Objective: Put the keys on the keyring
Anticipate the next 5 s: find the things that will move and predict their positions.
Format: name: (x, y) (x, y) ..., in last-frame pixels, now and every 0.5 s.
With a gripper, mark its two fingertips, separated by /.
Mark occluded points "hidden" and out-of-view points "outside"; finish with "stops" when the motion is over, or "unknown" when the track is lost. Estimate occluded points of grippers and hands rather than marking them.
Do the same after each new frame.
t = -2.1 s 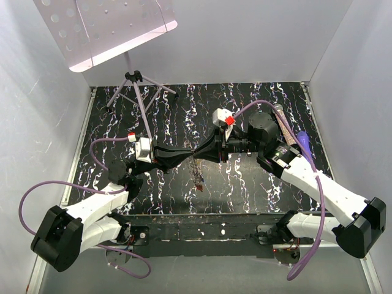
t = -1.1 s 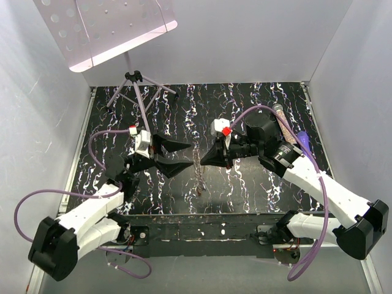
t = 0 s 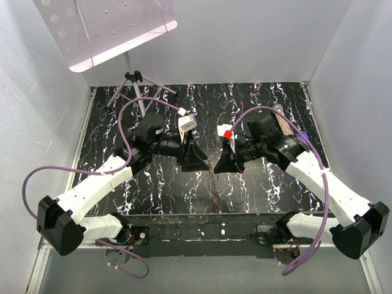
large metal keyring with tags: (213, 183) (212, 181) (212, 182) (213, 182) (213, 182) (211, 178) (213, 170) (211, 171) (207, 175) stops
key with yellow tag: (217, 178) (218, 177) (218, 178) (218, 177) (217, 176) (216, 171) (216, 161) (213, 164) (211, 166) stops
robot's left gripper: (208, 159)/(210, 168) (213, 163)/(215, 170) (214, 167)/(215, 171) (215, 169)/(215, 170) (212, 170)/(213, 171) (211, 165)/(211, 166) (211, 155)/(211, 155) (210, 153)/(210, 154) (207, 159)/(207, 160) stops
robot's right gripper: (213, 171)/(213, 171) (214, 171)/(214, 171) (214, 170)/(214, 170) (214, 170)/(214, 170) (215, 172)/(215, 166) (219, 171)/(218, 161) (210, 164)/(211, 153) (211, 158)/(214, 147) (214, 159)/(214, 154) (209, 163)/(209, 158) (208, 162)/(208, 160)

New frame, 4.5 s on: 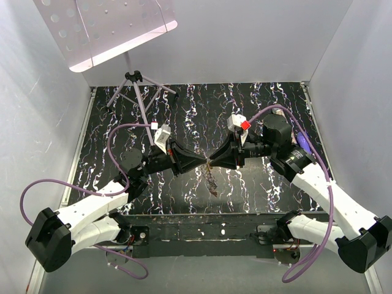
large metal keyring with tags: (208, 173) (206, 172) (206, 174) (210, 182) (213, 185) (212, 186) stops
key with yellow tag: (209, 166) (209, 166) (211, 169) (217, 179) (219, 181) (217, 181) (217, 181) (217, 181) (217, 182) (217, 183) (219, 180)
robot's left gripper: (206, 158)/(206, 159) (206, 158)/(206, 159) (205, 159)/(206, 160) (202, 152)/(202, 160) (212, 167)/(212, 173) (213, 170)/(214, 173) (214, 173)/(215, 175) stops
robot's right gripper: (209, 163)/(209, 158) (208, 162)/(208, 160) (208, 161)/(208, 161) (214, 175)/(214, 175) (215, 175)/(215, 175) (215, 175)/(215, 175) (214, 174)/(214, 174) (214, 175)/(214, 175) (215, 175)/(215, 175) (215, 175)/(214, 171) (220, 173)/(219, 167)

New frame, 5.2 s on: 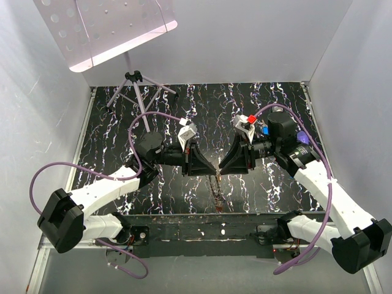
large metal keyring with tags: (216, 186) (214, 182) (214, 181) (214, 184) (213, 180) (212, 179) (212, 178) (213, 177) (214, 182) (217, 193) (218, 192)
key with yellow tag: (219, 176) (219, 175) (219, 175) (219, 175) (218, 176) (217, 175) (216, 173) (217, 174) (220, 182) (224, 190) (224, 189)
robot's left gripper: (217, 171)/(216, 172) (217, 169)/(216, 170) (216, 169)/(216, 170) (215, 169)/(215, 170) (212, 167)/(212, 168) (212, 166)/(212, 167) (212, 165)/(212, 165) (213, 163)/(213, 164) (208, 159)/(208, 166) (215, 167)/(214, 174) (219, 174)/(219, 178)
robot's right gripper: (220, 171)/(218, 166) (219, 169)/(219, 167) (220, 169)/(220, 169) (220, 169)/(220, 169) (219, 170)/(219, 170) (220, 172)/(219, 168) (216, 170)/(215, 165) (213, 167)/(213, 167) (218, 177)/(218, 177) (220, 183)/(220, 183) (220, 183)/(220, 183)

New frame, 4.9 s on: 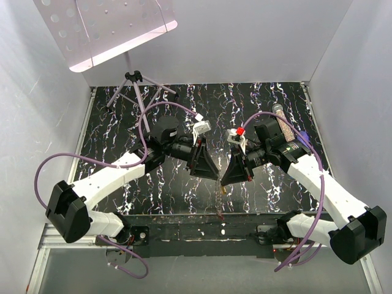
large metal keyring with tags: (219, 192) (217, 192) (217, 193) (217, 193) (220, 186) (222, 179) (216, 176) (214, 173) (211, 172) stops
key with yellow tag: (224, 189) (223, 189) (223, 189) (223, 189) (221, 179) (220, 170) (218, 169) (217, 169) stops
robot's left gripper: (218, 173)/(218, 178) (221, 178)/(221, 180) (220, 180)/(221, 182) (220, 181)/(220, 182) (215, 181)/(215, 182) (216, 163)/(216, 164) (215, 162)/(214, 163) (214, 162)/(214, 162) (212, 156)/(211, 157) stops
robot's right gripper: (220, 183)/(220, 183) (220, 182)/(220, 182) (220, 181)/(220, 181) (220, 181)/(220, 181) (226, 177)/(223, 171) (223, 168)/(220, 161) (221, 165)/(220, 161) (218, 164)/(218, 164) (215, 164)/(215, 164) (218, 161)/(216, 157) (216, 161)/(215, 159)

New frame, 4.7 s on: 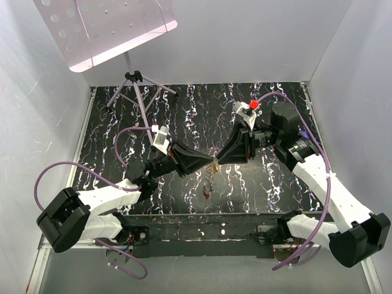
large metal keyring with tags: (210, 171) (211, 175) (211, 178) (211, 182) (211, 184) (210, 185) (210, 185) (207, 184) (209, 171) (206, 165) (203, 162)
key with yellow tag: (216, 167) (215, 169) (216, 173) (217, 177) (217, 180) (216, 180) (216, 181) (209, 184) (210, 170) (209, 165) (207, 161)
robot's left gripper: (212, 157)/(212, 158) (212, 157)/(212, 157) (208, 154)/(209, 165) (207, 152)/(208, 160) (214, 164)/(214, 167) (215, 170)/(215, 172) (216, 172)/(216, 173) (208, 175)/(208, 175) (209, 159)/(209, 160) (209, 155)/(209, 156) (204, 148)/(204, 148)
robot's right gripper: (218, 161)/(216, 157) (214, 159)/(214, 159) (214, 161)/(214, 161) (215, 169)/(215, 169) (215, 170)/(215, 170) (216, 170)/(216, 170) (216, 170)/(216, 170) (220, 171)/(219, 166) (218, 168)/(216, 163) (216, 161)/(214, 156) (217, 157)/(216, 151)

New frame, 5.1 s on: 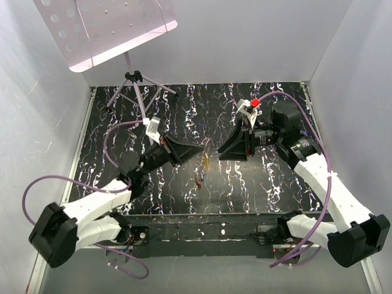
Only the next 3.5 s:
large metal keyring with tags: (202, 161) (191, 150) (162, 155) (133, 159) (122, 168) (120, 171) stops
key with yellow tag: (206, 160) (192, 145) (166, 146) (140, 148) hidden hidden hidden hidden
robot's left gripper: (203, 145)/(203, 146) (186, 137)/(187, 137) (147, 149)/(148, 149) (129, 147)/(130, 147) (121, 145)/(128, 145) (125, 128)/(143, 128) (131, 141)/(149, 141) (126, 146)/(146, 143)
robot's right gripper: (219, 157)/(218, 150) (235, 155)/(240, 144) (245, 151)/(251, 141) (244, 161)/(249, 151) (245, 161)/(250, 151) (252, 154)/(261, 144) (261, 143)/(271, 137) (266, 135)/(279, 135)

